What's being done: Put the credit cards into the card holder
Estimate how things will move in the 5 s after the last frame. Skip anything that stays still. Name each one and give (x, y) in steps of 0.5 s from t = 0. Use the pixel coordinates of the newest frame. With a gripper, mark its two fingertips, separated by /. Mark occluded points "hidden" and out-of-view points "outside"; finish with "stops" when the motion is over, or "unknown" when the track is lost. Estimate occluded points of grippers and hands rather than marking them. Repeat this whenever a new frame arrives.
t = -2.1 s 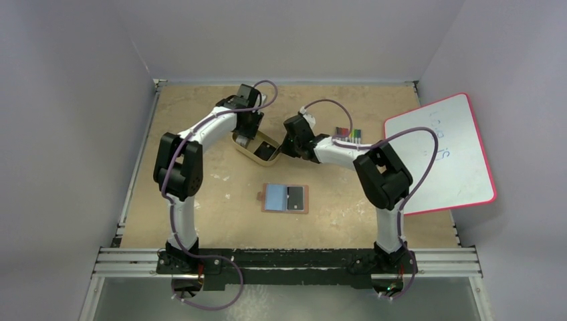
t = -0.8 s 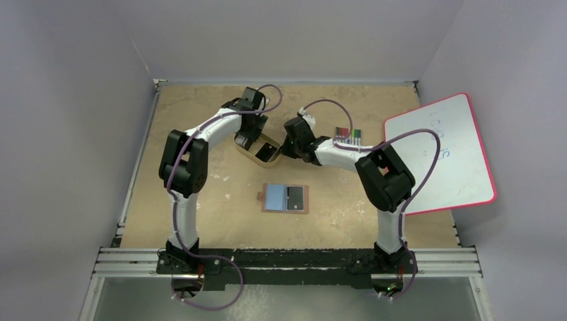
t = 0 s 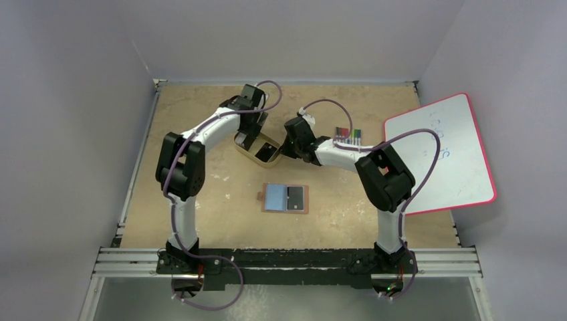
black credit card: (248, 141) (248, 140) (248, 140) hidden (242, 121) (257, 129) (268, 136) (269, 140) (276, 151) (287, 172) (292, 189)
robot's left gripper: (235, 127)/(250, 134) (240, 128)/(249, 132) (248, 133)/(249, 134) (240, 125)/(241, 125) (242, 118)/(243, 118) (260, 126)/(260, 126) (267, 137)/(267, 137) (267, 138)/(267, 138) (263, 148)/(267, 145) (261, 180)/(271, 177) (256, 192)/(269, 190)
robot's right gripper: (283, 150)/(283, 150) (283, 150)/(283, 150) (283, 150)/(284, 150) (284, 148)/(295, 151) (283, 133)/(295, 135) (281, 137)/(284, 137) (277, 135)/(277, 135) (277, 136)/(277, 136) (277, 142)/(277, 142) (294, 169)/(294, 169) (297, 182)/(297, 182)

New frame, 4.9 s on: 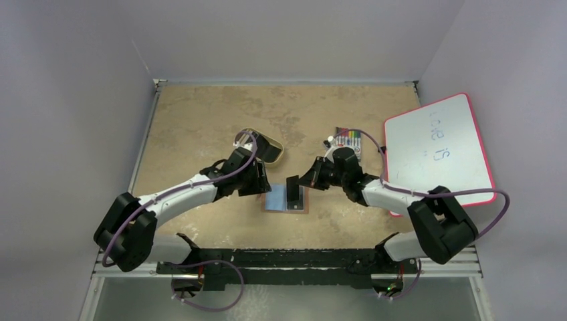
black credit card: (292, 188) (292, 194) (292, 197) (294, 197) (294, 197) (293, 196) (292, 196) (288, 196) (284, 197) (281, 197) (275, 194)
robot's left gripper: (257, 191)/(270, 189) (257, 197)/(262, 197) (261, 197)/(262, 197) (259, 198)/(260, 197) (260, 198)/(261, 197) (261, 199)/(262, 198) (265, 198)/(266, 197) (267, 197)/(268, 196) (269, 197)/(270, 196) (268, 196)/(269, 195) (261, 196)/(263, 196)
robot's right gripper: (297, 181)/(297, 181) (296, 187)/(296, 187) (296, 191)/(296, 191) (298, 190)/(298, 190) (298, 192)/(298, 192) (296, 190)/(296, 190) (296, 190)/(296, 190) (293, 189)/(293, 189) (288, 190)/(288, 190) (287, 190)/(289, 190) (287, 186)/(293, 186)

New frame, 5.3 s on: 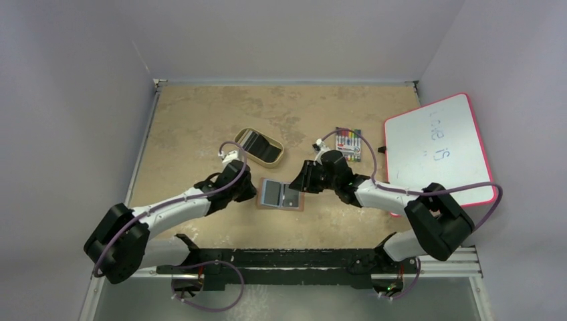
robot's left gripper: (255, 191)/(256, 190) (261, 183)/(267, 181) (260, 187)/(271, 184) (259, 189)/(270, 186) (260, 190)/(271, 187) (266, 190)/(276, 187) (273, 184)/(281, 180) (265, 190)/(276, 186) (266, 190)/(277, 187) (273, 189)/(282, 185) (279, 185)/(284, 182)

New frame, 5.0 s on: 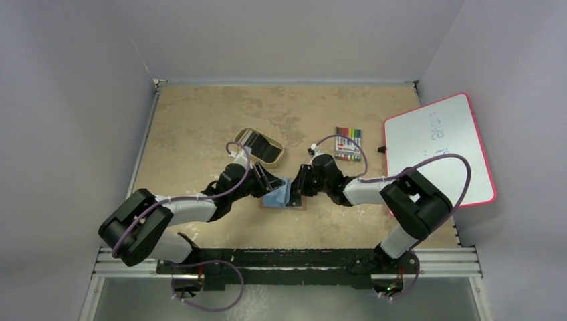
robot's left gripper: (279, 185)/(284, 182) (278, 190)/(280, 189) (264, 186)/(267, 185) (246, 158)/(256, 155) (244, 137)/(261, 139) (239, 144)/(256, 147) (238, 142)/(245, 144) (235, 138)/(251, 143) (234, 140)/(251, 146) (229, 134)/(247, 139) (232, 135)/(250, 140)
robot's right gripper: (287, 189)/(289, 190) (292, 192)/(296, 192) (297, 180)/(302, 181) (293, 183)/(298, 184) (292, 181)/(298, 181) (291, 183)/(297, 183) (292, 184)/(298, 184) (292, 184)/(298, 184) (281, 163)/(291, 166) (268, 143)/(278, 147) (272, 150)/(277, 152)

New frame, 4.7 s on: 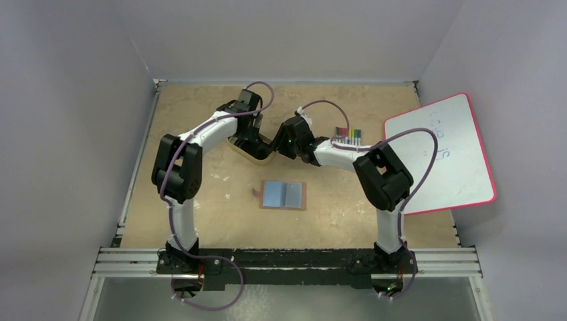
black credit card: (253, 147) (253, 147) (251, 148) (250, 148) (250, 148) (250, 148) (251, 148) (240, 146) stops
robot's left gripper: (230, 134)/(249, 139) (232, 136)/(251, 141) (229, 132)/(247, 137) (227, 136)/(247, 139) (229, 141)/(249, 142) (234, 141)/(250, 143) (242, 140)/(251, 142) (230, 137)/(241, 140) (222, 135)/(238, 139) (225, 134)/(237, 138) (230, 134)/(236, 137)

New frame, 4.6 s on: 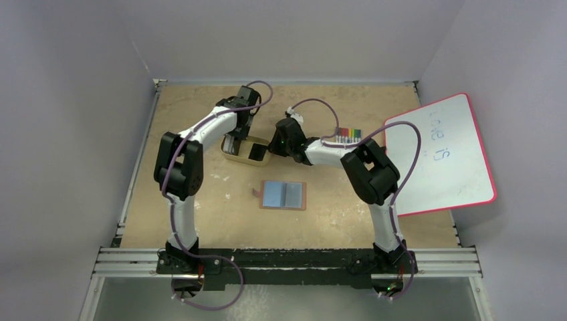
black credit card: (237, 145) (237, 145) (237, 144) (242, 131) (260, 154) (272, 177) (277, 189) (280, 192) (283, 192) stops
robot's left gripper: (225, 134)/(237, 137) (232, 135)/(236, 136) (236, 132)/(237, 132) (243, 125)/(244, 125) (261, 147)/(262, 147) (275, 175)/(276, 174) (277, 185)/(277, 185) (278, 186)/(279, 186) (280, 187)/(281, 187) (283, 187)/(284, 187) (279, 190)/(286, 189)
robot's right gripper: (271, 148)/(273, 148) (270, 147)/(273, 148) (270, 148)/(273, 148) (274, 146)/(283, 148) (291, 158)/(297, 159) (295, 178)/(299, 179) (295, 183)/(299, 183) (296, 186)/(300, 186) (299, 190)/(303, 191) stops

